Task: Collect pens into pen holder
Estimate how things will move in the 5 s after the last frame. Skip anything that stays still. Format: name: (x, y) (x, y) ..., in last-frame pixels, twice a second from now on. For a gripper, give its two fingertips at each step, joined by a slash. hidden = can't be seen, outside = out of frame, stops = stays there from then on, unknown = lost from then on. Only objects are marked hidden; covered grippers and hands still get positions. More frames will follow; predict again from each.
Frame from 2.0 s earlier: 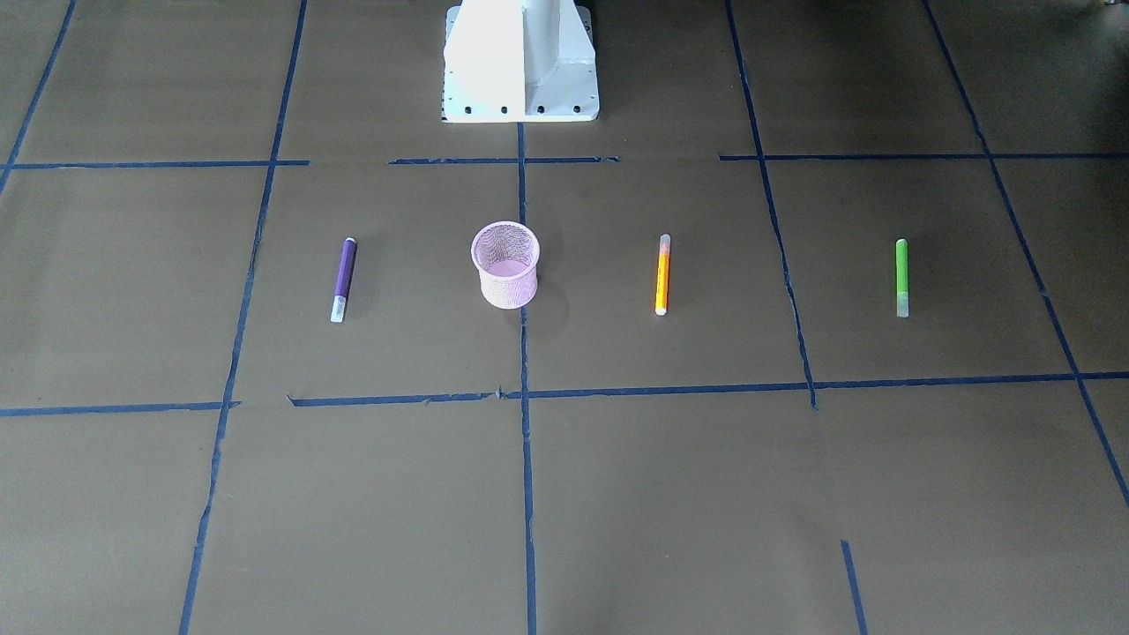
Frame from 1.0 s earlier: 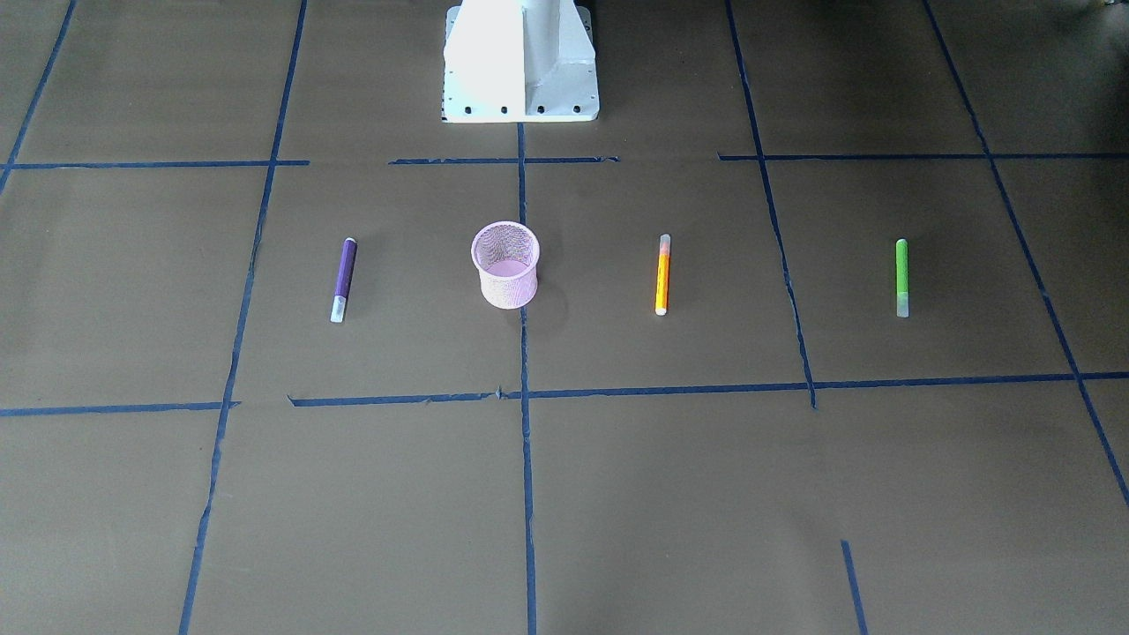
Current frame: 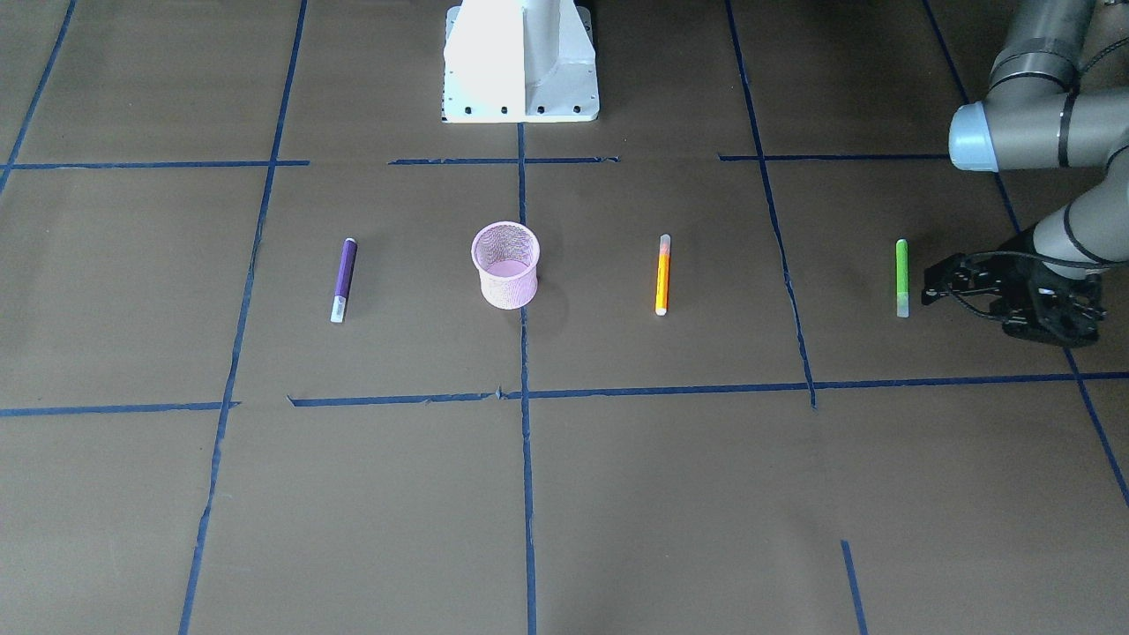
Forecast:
robot's left gripper: (988, 311)/(926, 299) (948, 292)/(886, 272) (960, 281)/(900, 262) (958, 289)/(898, 273) (952, 298)/(893, 282) (952, 299)/(893, 284) (947, 308)/(890, 291) (941, 312)/(884, 294) (934, 309)/(878, 290) (930, 306)/(877, 288) (919, 304)/(881, 292)

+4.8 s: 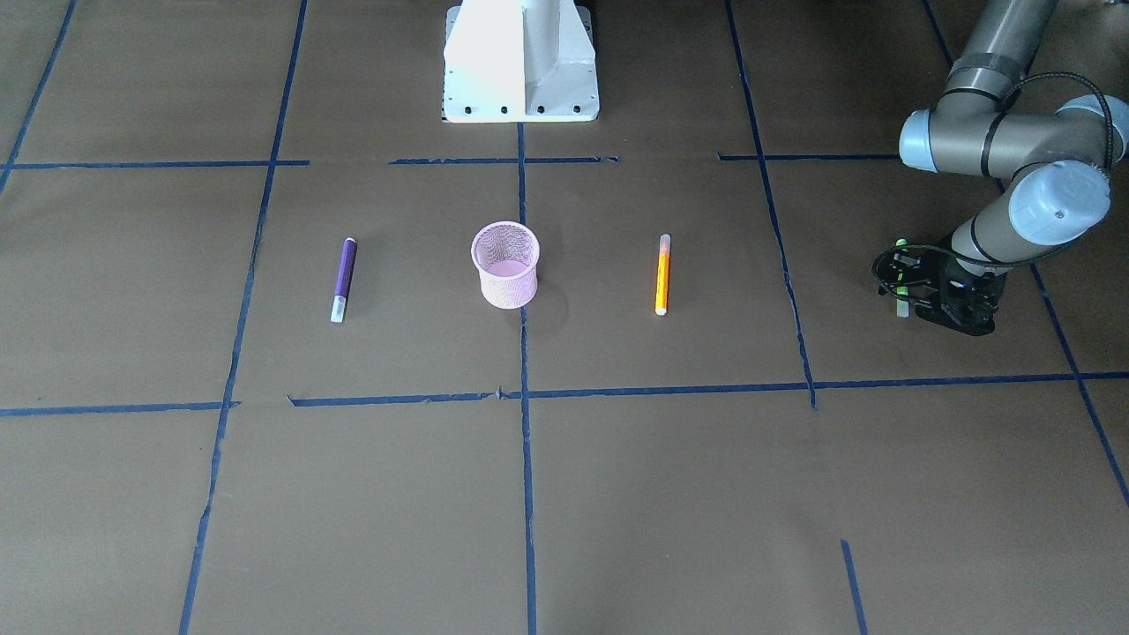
green pen: (901, 277) (904, 278) (890, 287) (866, 299) (842, 311) (718, 302) (631, 287) (580, 269) (529, 252) (520, 251) (519, 255)
robot's left gripper: (923, 305)/(879, 290) (903, 301)/(893, 297) (899, 301)/(889, 297) (902, 304)/(891, 300) (844, 337)/(832, 331) (729, 335)/(716, 328) (585, 290)/(575, 281) (502, 235)/(492, 225) (519, 256)/(508, 246) (532, 276)/(521, 268) (522, 271)/(512, 263)

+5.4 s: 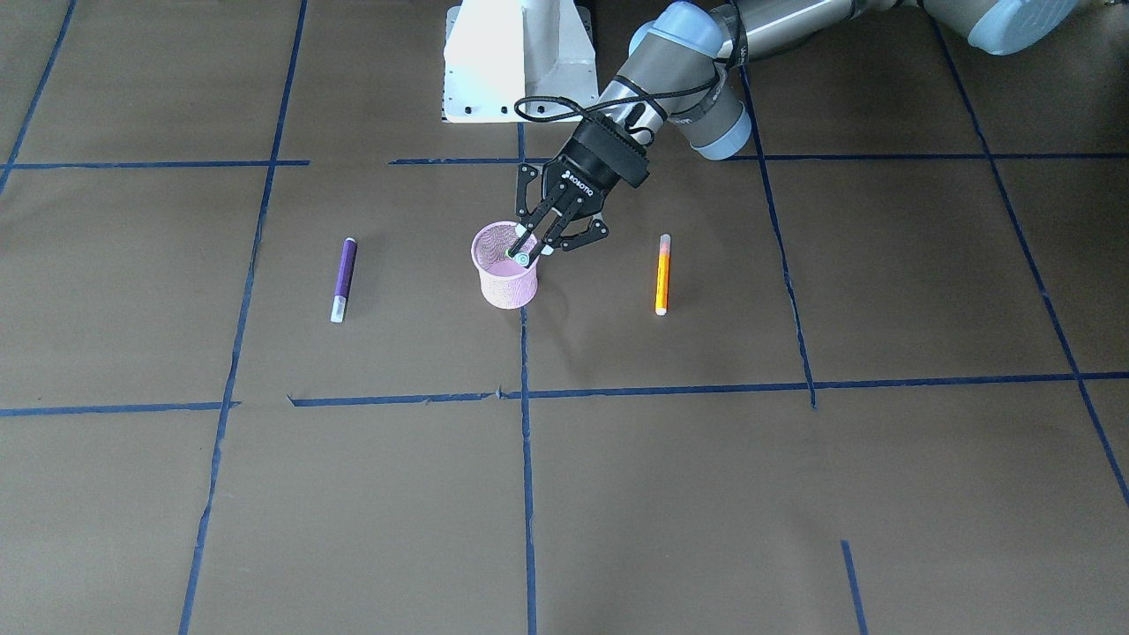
robot's left gripper: (519, 268)/(509, 260) (535, 270)/(490, 236) (566, 289)/(507, 247) (639, 335)/(576, 300) (713, 334)/(650, 308) (756, 326)/(694, 305) (762, 318)/(700, 298) (765, 315)/(702, 293) (768, 314)/(706, 293) (757, 305)/(695, 286) (718, 293)/(659, 272)

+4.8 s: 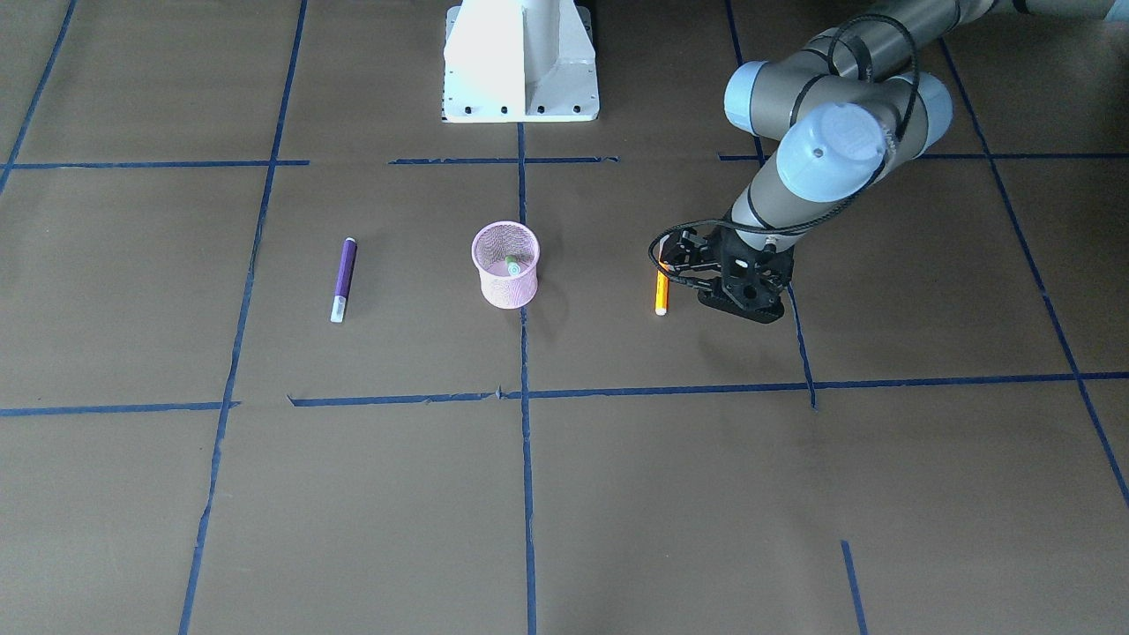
yellow pen: hidden hidden (34, 328) (179, 308) (316, 287) (428, 267) (476, 258) (491, 253) (503, 250) (503, 258) (503, 266)
robot's left gripper: (734, 298)/(674, 278) (705, 289)/(648, 268) (700, 283)/(645, 262) (694, 278)/(640, 258) stops
robot's right gripper: outside outside (43, 319)/(28, 326) (183, 311)/(169, 319) (367, 267)/(354, 275) (445, 266)/(432, 273) (490, 253)/(478, 258) (509, 239)/(497, 245) (509, 245)/(498, 250) (522, 242)/(498, 253) (527, 235)/(466, 260)

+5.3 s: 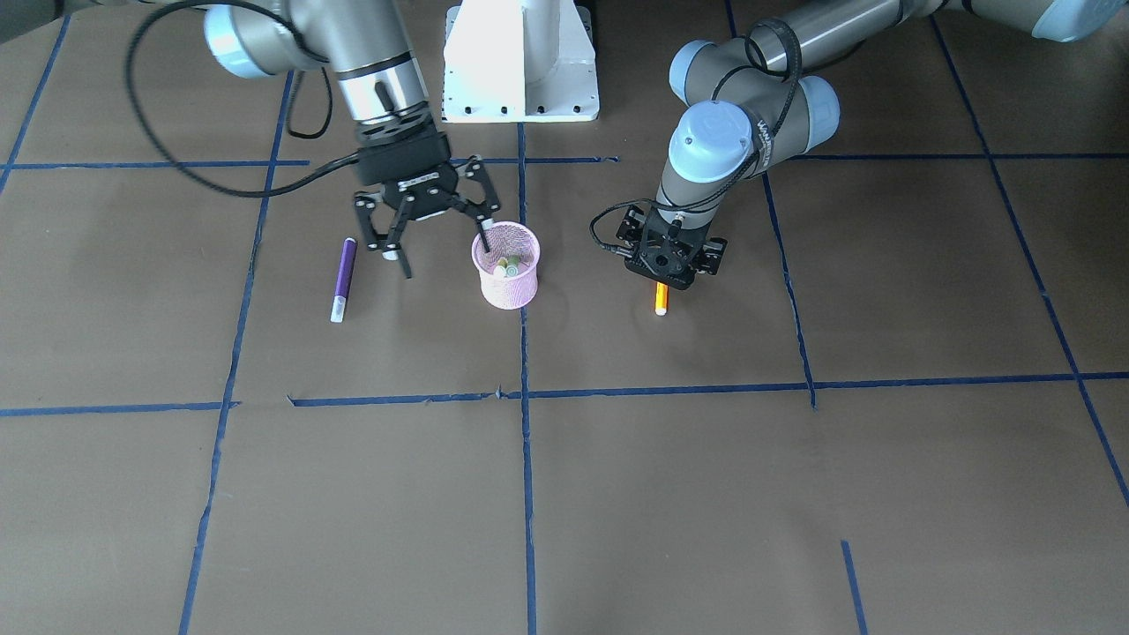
orange pen: (661, 275) (661, 275) (661, 275) (662, 275) (663, 275) (664, 279) (665, 284) (664, 289) (660, 298) (650, 303) (611, 289)
robot's left gripper: (686, 275)/(633, 254) (687, 275)/(634, 255) (687, 277)/(637, 258) (678, 276)/(642, 263) (669, 275)/(650, 267) (666, 276)/(656, 272) (667, 280)/(657, 277) (671, 289)/(661, 285) (667, 296)/(655, 293) (657, 304)/(644, 302) (626, 298)/(613, 294)
robot's right gripper: (484, 251)/(413, 274) (399, 275)/(325, 287) (384, 288)/(316, 295) (384, 286)/(316, 294) (386, 286)/(318, 293) (386, 286)/(318, 293) (383, 290)/(315, 296) stops

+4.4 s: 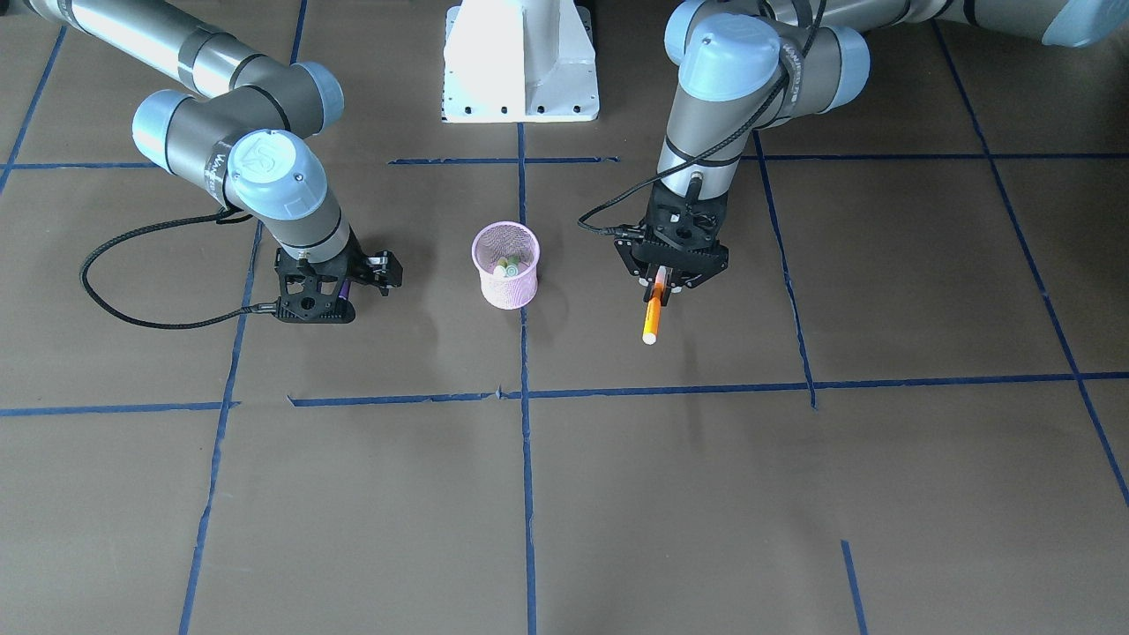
orange pen: (656, 305) (617, 291) (578, 278) (539, 264) (531, 258) (526, 253) (522, 259) (517, 266) stops
robot's left gripper: (660, 303)/(648, 301) (630, 302)/(617, 298) (596, 284)/(582, 279) (539, 269)/(527, 263) (528, 262)/(517, 257) (524, 255)/(513, 250) (529, 252)/(494, 234) (552, 253)/(490, 221) (631, 306)/(563, 280) (776, 324)/(708, 305) (844, 324)/(777, 306)
robot's right gripper: (384, 289)/(323, 288) (378, 291)/(317, 290) (373, 291)/(312, 290) (372, 291)/(311, 289) (373, 291)/(312, 289) (373, 290)/(312, 289) (374, 290)/(313, 289) (374, 290)/(313, 289) (373, 290)/(314, 288) (368, 289)/(317, 287) (358, 287)/(335, 286)

